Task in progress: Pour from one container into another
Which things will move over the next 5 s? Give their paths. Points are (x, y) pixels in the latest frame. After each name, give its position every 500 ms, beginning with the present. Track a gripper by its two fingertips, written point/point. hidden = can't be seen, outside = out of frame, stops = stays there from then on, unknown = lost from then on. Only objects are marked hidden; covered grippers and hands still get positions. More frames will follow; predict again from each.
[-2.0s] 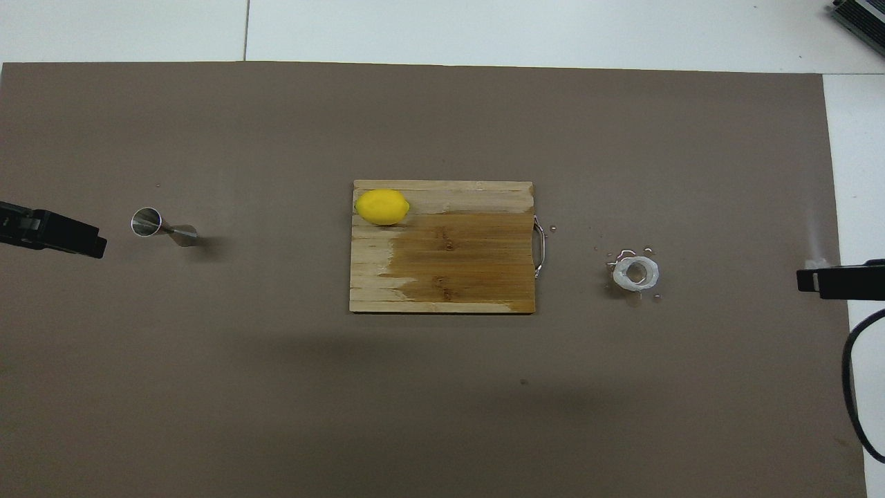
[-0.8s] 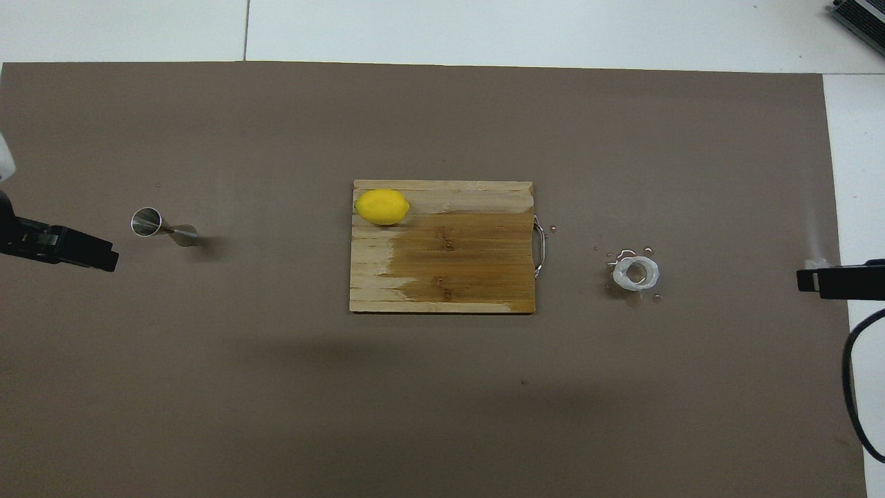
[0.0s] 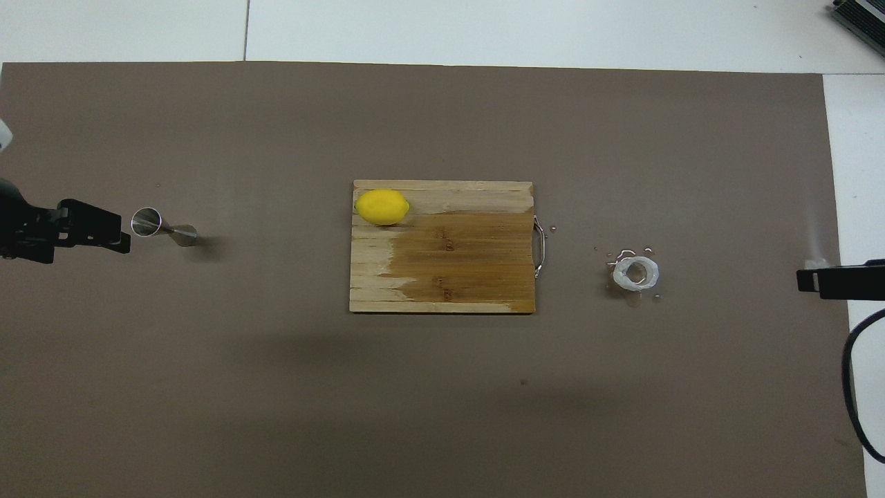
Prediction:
steel jigger: (165, 228) (165, 228) (165, 228) (165, 228) (165, 228) (165, 228) (165, 228) (165, 228) (165, 228) (166, 224) (196, 219)
robot's left gripper: (121, 244)/(48, 252) (123, 203)/(69, 244) (97, 169)/(70, 226) (84, 172)/(76, 226) (118, 203)/(121, 250) (143, 218)/(153, 262) (151, 223)/(169, 266) (151, 218)/(174, 260) (159, 215)/(179, 248) (166, 215)/(173, 225) (196, 213)/(202, 225)

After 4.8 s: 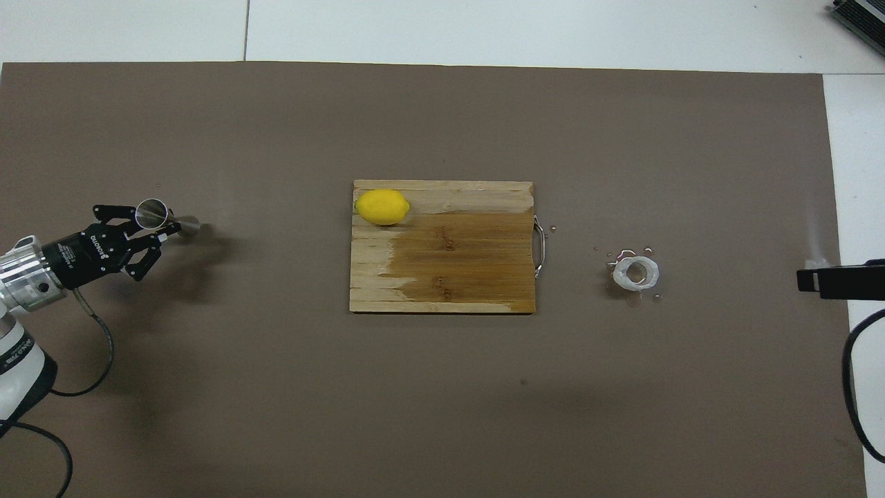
steel jigger: (167, 219) (235, 219) (326, 216) (360, 219) (392, 218) (417, 216) (436, 215) (448, 222) (455, 231) stops
robot's left gripper: (175, 212)/(181, 223) (245, 210)/(250, 222) (327, 208)/(333, 221) (366, 214)/(373, 226) (394, 215)/(401, 226) (426, 212)/(433, 223) (438, 211)/(445, 221) (444, 219)/(451, 229) (451, 226)/(458, 236) (422, 212)/(449, 251) (405, 205)/(429, 251)
robot's right gripper: (881, 275)/(807, 283) (881, 275)/(807, 283) (881, 275)/(807, 283) (881, 275)/(807, 283) (881, 275)/(807, 283) (881, 275)/(807, 283) (881, 275)/(807, 283) (881, 275)/(807, 283) (878, 282)/(804, 291) (875, 289)/(802, 298) (859, 294)/(795, 326)

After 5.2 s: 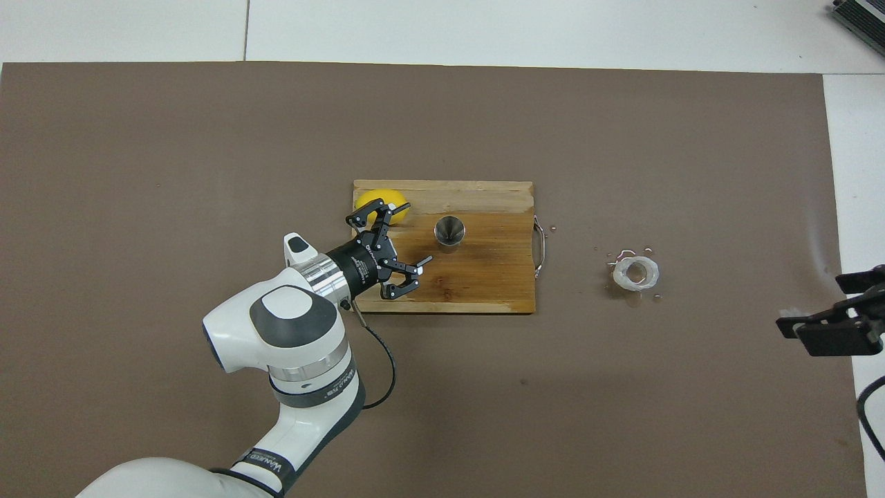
small clear glass: (635, 274) (635, 274) (635, 274) (635, 274) (635, 274) (635, 274) (626, 260) (573, 231) (512, 212) (482, 213) (472, 220)
robot's left gripper: (406, 204)/(426, 252) (377, 196)/(388, 247) (318, 200)/(305, 246) (228, 211)/(182, 241) (184, 217)/(121, 231) (150, 245)/(80, 239) (140, 254)/(69, 241) (140, 253)/(68, 238) stops
robot's right gripper: (836, 285)/(783, 330) (781, 254)/(755, 312) (715, 236)/(707, 291) (673, 238)/(673, 289) (641, 252)/(642, 300) (630, 258)/(632, 295) (625, 257)/(626, 282) (571, 215)/(568, 242) (511, 204)/(505, 232) (491, 207)/(484, 235) (489, 210)/(485, 239)

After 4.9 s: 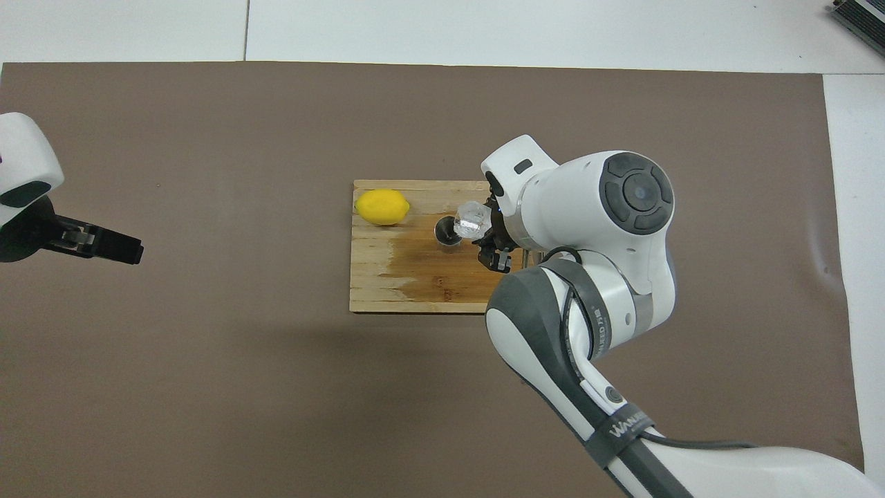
small clear glass: (472, 220) (473, 223) (472, 224) (467, 226) (468, 226) (466, 221) (514, 211) (609, 227) (680, 246) (689, 260) (690, 261)
robot's right gripper: (488, 210)/(483, 239) (496, 205)/(493, 234) (482, 208)/(481, 237) (485, 206)/(484, 235) (487, 206)/(486, 235) (477, 208)/(474, 238) (520, 185)/(517, 215) (614, 201)/(613, 229) (675, 232)/(675, 258) (682, 248)/(681, 276) (707, 228)/(702, 279)

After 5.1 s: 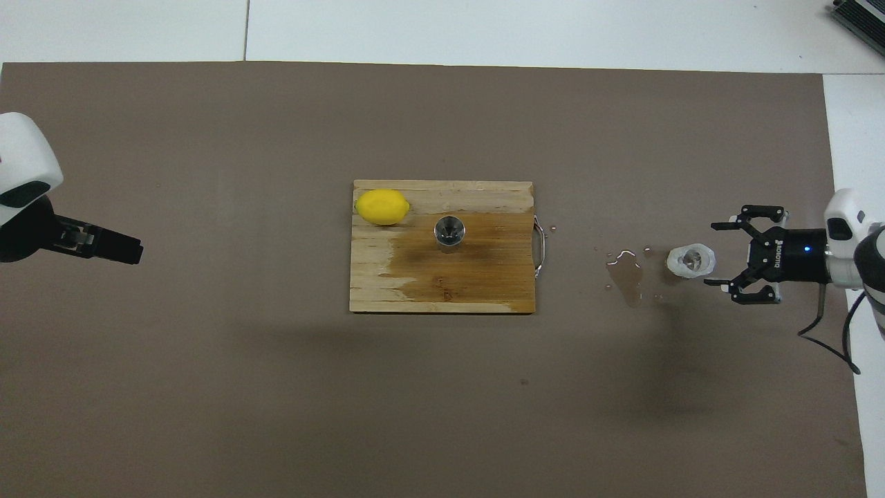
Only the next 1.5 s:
robot's right gripper: (713, 228)/(707, 279) (742, 228)/(719, 273) (751, 247)/(695, 273) (801, 253)/(726, 251)

